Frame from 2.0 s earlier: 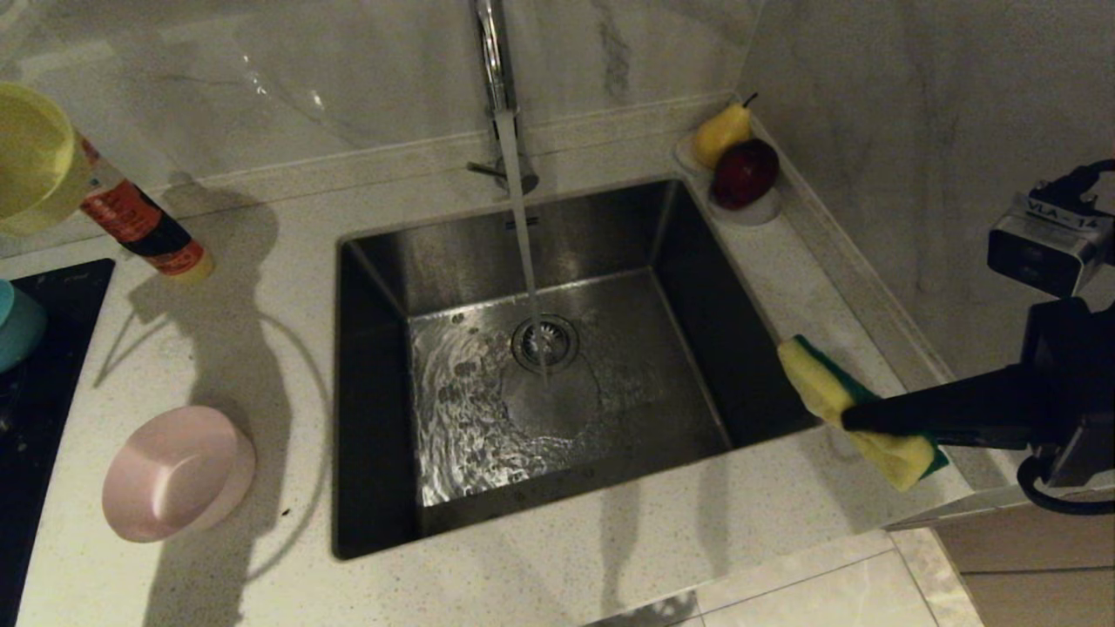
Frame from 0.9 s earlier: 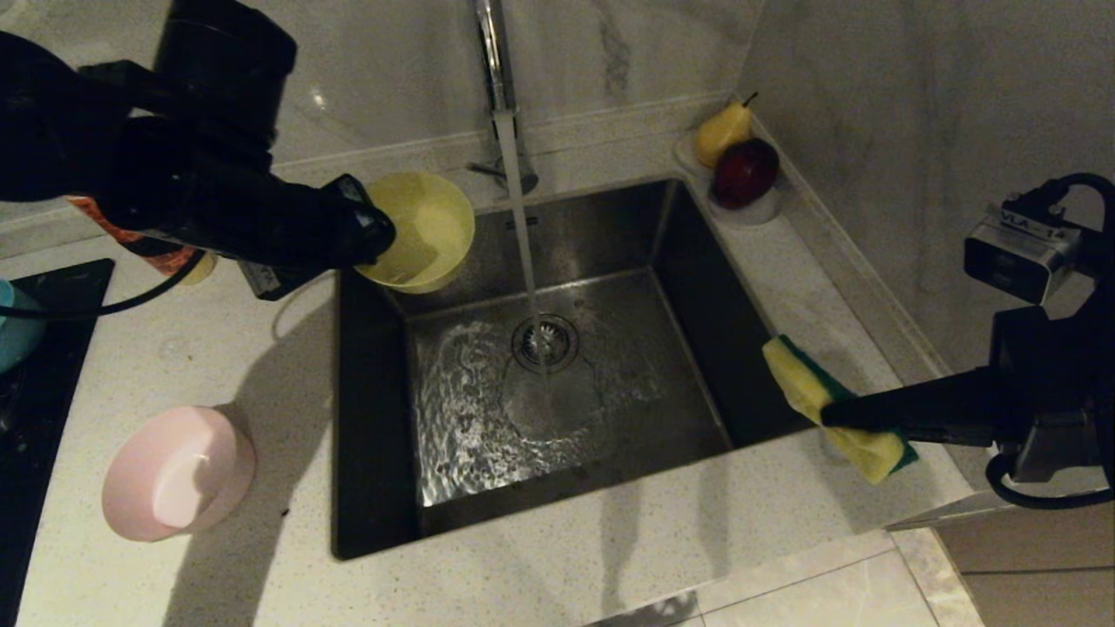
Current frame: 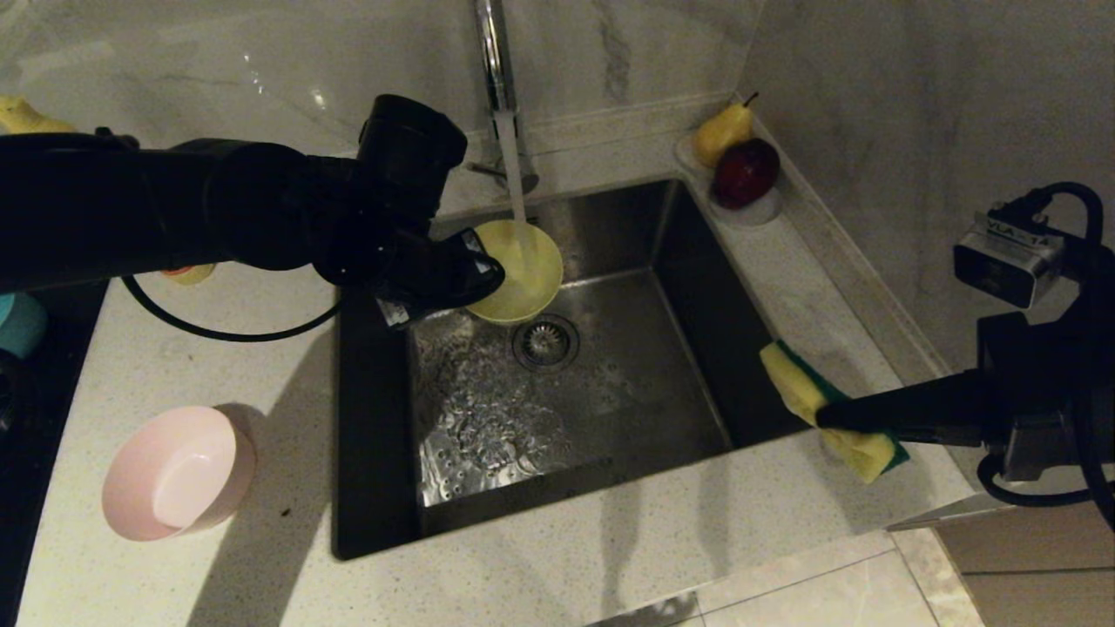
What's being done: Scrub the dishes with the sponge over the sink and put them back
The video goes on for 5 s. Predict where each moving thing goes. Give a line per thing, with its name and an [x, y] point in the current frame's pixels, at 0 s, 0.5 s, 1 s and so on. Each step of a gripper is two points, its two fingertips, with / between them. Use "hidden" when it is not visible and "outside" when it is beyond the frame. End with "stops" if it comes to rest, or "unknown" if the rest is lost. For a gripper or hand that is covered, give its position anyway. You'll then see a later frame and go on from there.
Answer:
yellow bowl: [510, 272] [502, 288] [455, 263] [404, 218] [351, 139] [298, 61] [302, 115] [355, 286] [376, 411] [395, 484] [427, 503]
yellow and green sponge: [831, 411] [833, 414] [831, 413] [826, 411] [814, 406] [803, 401] [820, 431] [861, 491] [759, 570] [580, 618] [470, 600]
robot's left gripper: [460, 293]/[461, 292] [451, 307]/[452, 307] [391, 299]/[392, 298] [351, 224]/[352, 224] [279, 125]/[280, 125] [198, 28]/[201, 27] [233, 92]/[235, 92] [302, 270]/[304, 270] [333, 431]/[334, 431] [353, 451]/[354, 452] [376, 479]/[378, 479]
robot's right gripper: [818, 433]/[818, 434] [818, 434]/[818, 435] [818, 438]/[819, 439] [814, 430]/[815, 431] [798, 423]/[798, 424] [787, 418]/[788, 419] [793, 427]/[794, 428] [845, 518]/[845, 519] outside outside outside

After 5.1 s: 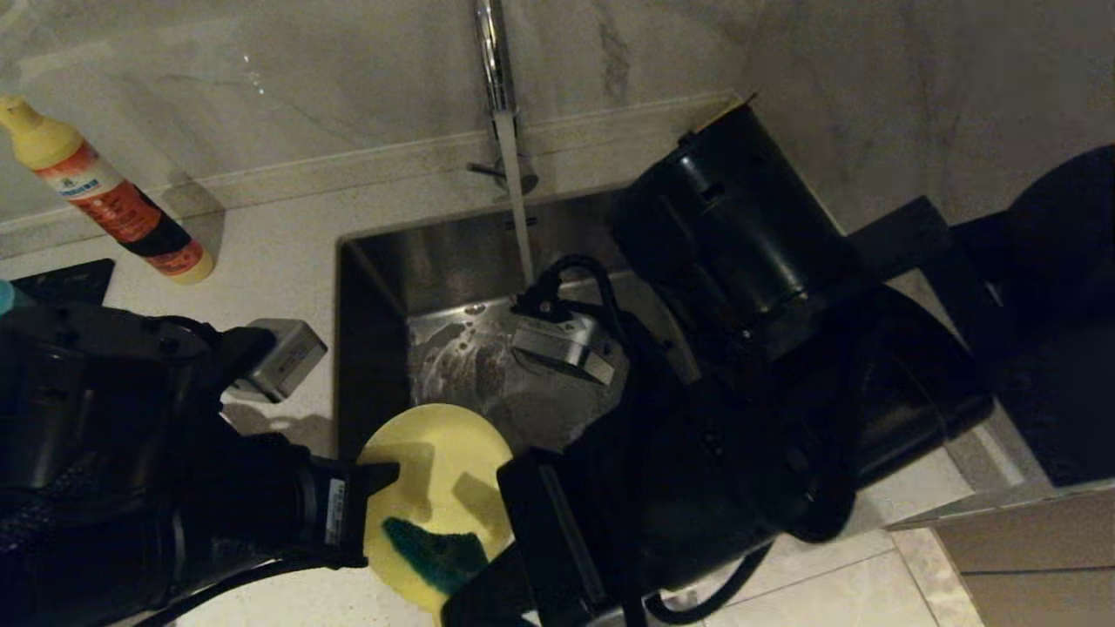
yellow bowl: [437, 505] [444, 503] [442, 499] [441, 495] [439, 491] [435, 488] [431, 486] [425, 486] [419, 486] stops
yellow and green sponge: [456, 589] [463, 536] [463, 532] [462, 531] [461, 525] [458, 495] [455, 469] [458, 477] [462, 484] [470, 472] [465, 453]
robot's left gripper: [388, 471]/[390, 471] [396, 475]/[398, 475] [393, 474]/[394, 474] [399, 485]/[401, 486] [387, 460]/[389, 460] [388, 461]/[389, 461] [383, 453]/[384, 453] [378, 449]/[380, 449] [376, 448]/[378, 448] [365, 449]/[367, 450] [358, 454]/[360, 454]
robot's right gripper: outside [439, 583]/[441, 582] [437, 558]/[440, 558] [427, 549]/[429, 549] [445, 576]/[448, 576] [450, 526]/[453, 526] [435, 504]/[437, 504] [425, 542]/[428, 542] [434, 556]/[437, 556] [461, 504]/[464, 505] [455, 466]/[458, 466]

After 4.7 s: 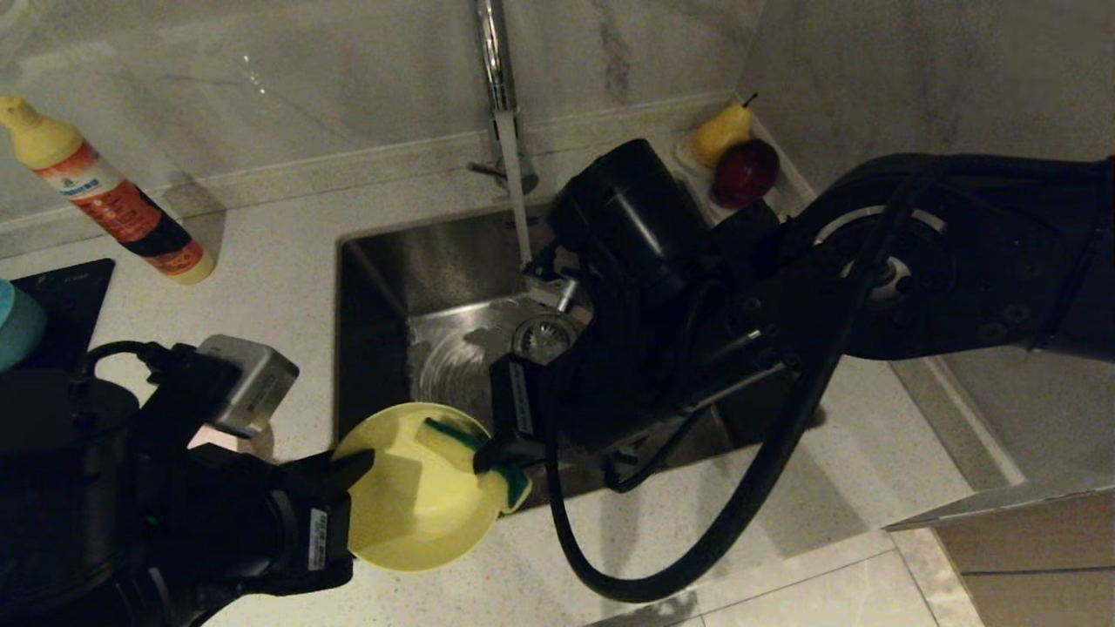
yellow bowl: [416, 486] [415, 485] [415, 491] [414, 489] [411, 485] [410, 479] [412, 484] [419, 482] [449, 430] [470, 402] [490, 377]
yellow and green sponge: [474, 462] [460, 451] [440, 476] [436, 503] [439, 513] [464, 472] [471, 439] [489, 397] [571, 311] [683, 282] [800, 262]
robot's left gripper: [363, 456]/[364, 457] [359, 453]/[361, 453] [362, 448]/[364, 449] [362, 446]/[363, 446] [359, 443]/[360, 443] [356, 442]/[358, 442] [356, 450]/[357, 450] [363, 450]/[365, 450] [392, 413]/[393, 413] [448, 397]/[449, 397] [453, 382]/[455, 382]
robot's right gripper: [466, 487]/[468, 487] [449, 471]/[451, 471] [410, 512]/[413, 512] [416, 553]/[418, 553] [425, 562]/[427, 562] [458, 500]/[461, 500] [465, 454]/[468, 454] [466, 431]/[468, 431] [523, 363]/[525, 364] [754, 240]/[755, 243] [863, 253]/[863, 256]

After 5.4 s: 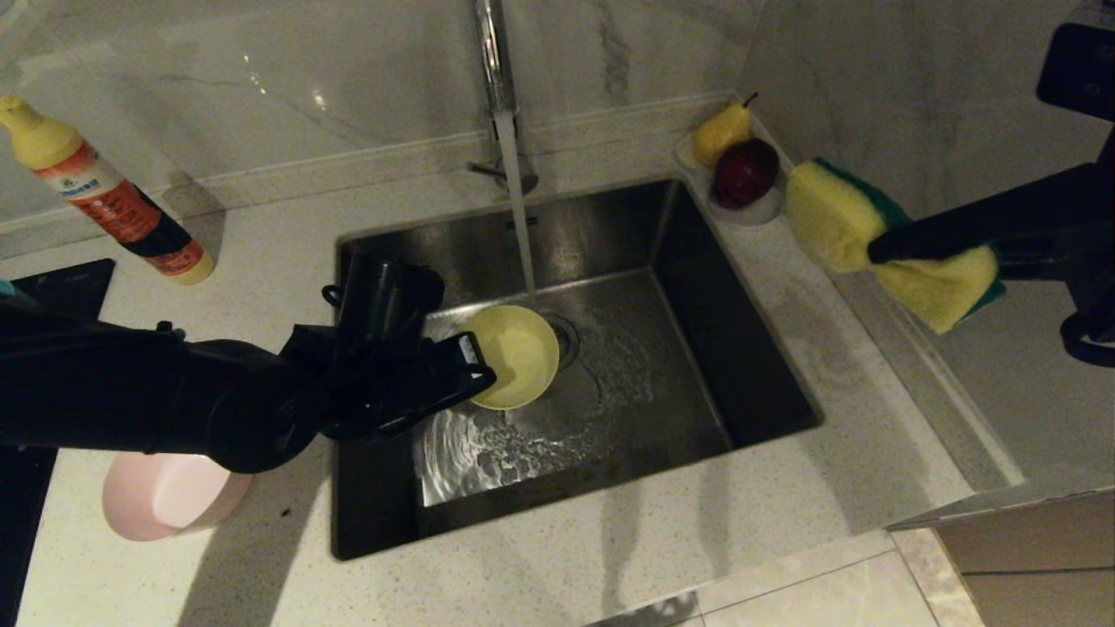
yellow bowl: [505, 357] [519, 336] [526, 334] [520, 351] [528, 344] [524, 347] [488, 333] [399, 272] [351, 230] [326, 178] [294, 116]
yellow and green sponge: [894, 246] [889, 263] [886, 278] [878, 290] [878, 293] [875, 294] [873, 297] [873, 303] [867, 323] [849, 347] [826, 359]
robot's left gripper: [460, 366]/[461, 366] [476, 344]/[477, 344] [483, 342]/[484, 342] [471, 363]/[472, 363] [484, 351]/[484, 351] [492, 354]/[493, 354] [447, 345]/[448, 345] [342, 279]/[343, 279] [290, 229]/[292, 229] [271, 169]/[273, 169] [236, 108]/[238, 108]
robot's right gripper: [869, 268]/[869, 271] [871, 303]/[871, 306] [862, 302]/[862, 304] [855, 314]/[855, 316] [858, 315]/[858, 318] [856, 315]/[856, 317] [850, 321]/[850, 324] [856, 321]/[856, 323] [847, 353]/[847, 355] [830, 377]/[831, 379] [810, 377]/[811, 378]

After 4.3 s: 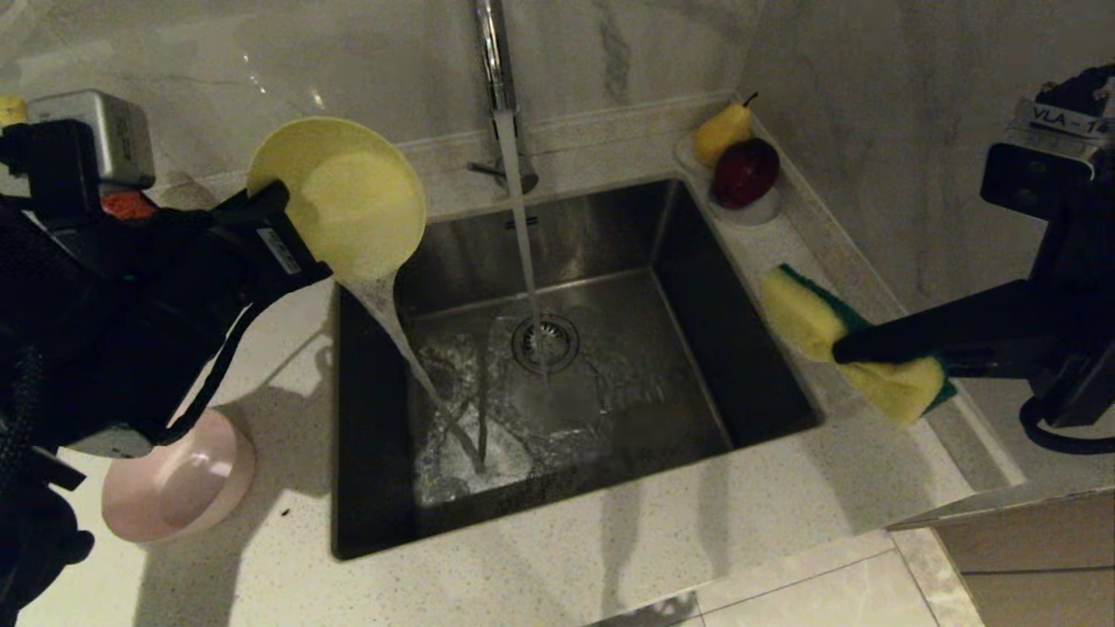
yellow bowl: [336, 199] [304, 137] [277, 81] [279, 61] [278, 65] [310, 195] [176, 242] [46, 287] [0, 310] [0, 366] [0, 426]
yellow and green sponge: [857, 343] [834, 355] [811, 366] [798, 365] [801, 364] [820, 377] [833, 392] [845, 407] [845, 422] stops
robot's left gripper: [276, 193]/[278, 193] [260, 140]/[262, 140] [194, 60]/[196, 60] [204, 47]/[206, 47] [188, 32]/[191, 32] [259, 197]/[260, 197] [168, 322]/[169, 321] outside outside outside outside
robot's right gripper: [836, 368]/[836, 370] [819, 377]/[819, 379] [797, 388]/[798, 390] [779, 384]/[780, 386] [783, 382]/[784, 384] [804, 400]/[804, 401] [832, 417]/[832, 418] [830, 429]/[831, 431] [834, 443]/[834, 444] stops

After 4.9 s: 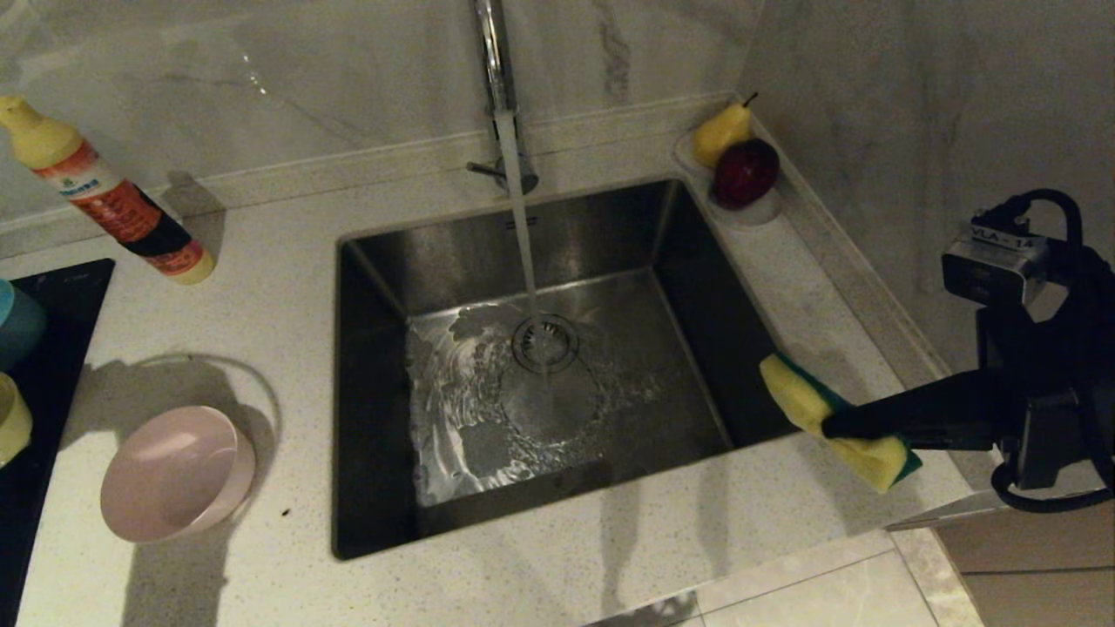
yellow bowl: [0, 423] [0, 435] [0, 447] [0, 456] stops
pink bowl: [179, 474] [179, 474] [179, 474] [179, 474] [179, 474] [179, 474] [179, 474] [179, 474] [179, 474] [174, 481] [156, 465]
yellow and green sponge: [838, 423] [839, 424] [840, 424] [840, 425] [835, 429] [825, 434] [814, 437] [807, 441] stops
robot's left gripper: outside outside outside outside outside [31, 462]/[41, 455] [22, 519]/[98, 472] [51, 557]/[148, 499] [70, 569]/[174, 509] [101, 552]/[145, 527] [117, 524]/[118, 523]
robot's right gripper: [825, 444]/[825, 445] [830, 442]/[831, 444] [832, 442]/[833, 444] [827, 445]/[828, 447] [821, 448]/[822, 449] [812, 453]/[812, 454] [801, 459]/[802, 460] [796, 462]/[797, 463] [788, 453]/[789, 454] stops

